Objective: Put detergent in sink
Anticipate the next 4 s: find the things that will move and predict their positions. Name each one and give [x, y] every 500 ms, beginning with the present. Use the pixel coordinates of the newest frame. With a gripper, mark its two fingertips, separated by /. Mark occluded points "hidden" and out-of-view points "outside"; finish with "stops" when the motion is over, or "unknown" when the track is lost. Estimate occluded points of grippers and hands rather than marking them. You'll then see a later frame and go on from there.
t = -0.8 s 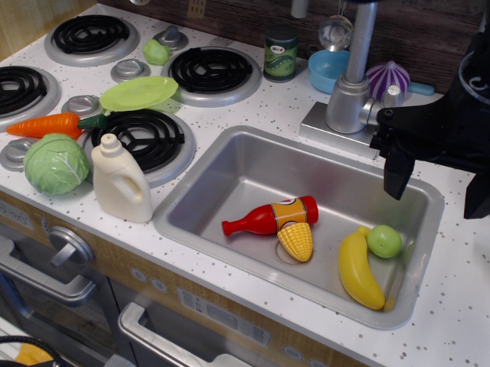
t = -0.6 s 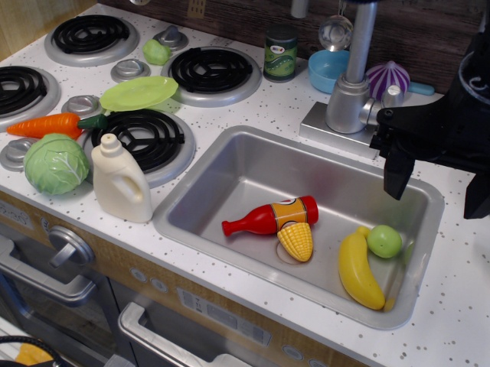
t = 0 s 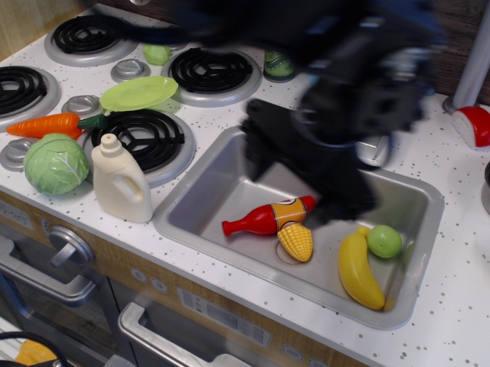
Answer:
cream detergent bottle: [122, 182] [122, 182] [122, 182] [122, 182] [126, 176] [175, 157] [256, 176] [290, 228] [285, 242]
red ketchup bottle: [274, 216] [274, 216] [274, 216] [274, 216] [274, 216] [274, 216] [274, 216] [272, 216] [263, 215]
black robot gripper: [255, 180]/[323, 222] [152, 119]/[165, 161] [119, 108]/[113, 148] [115, 124]/[104, 164] [122, 155]/[114, 185] [172, 137]/[165, 163] [254, 156]/[247, 183] [284, 209]/[279, 237] [285, 215]/[280, 243]

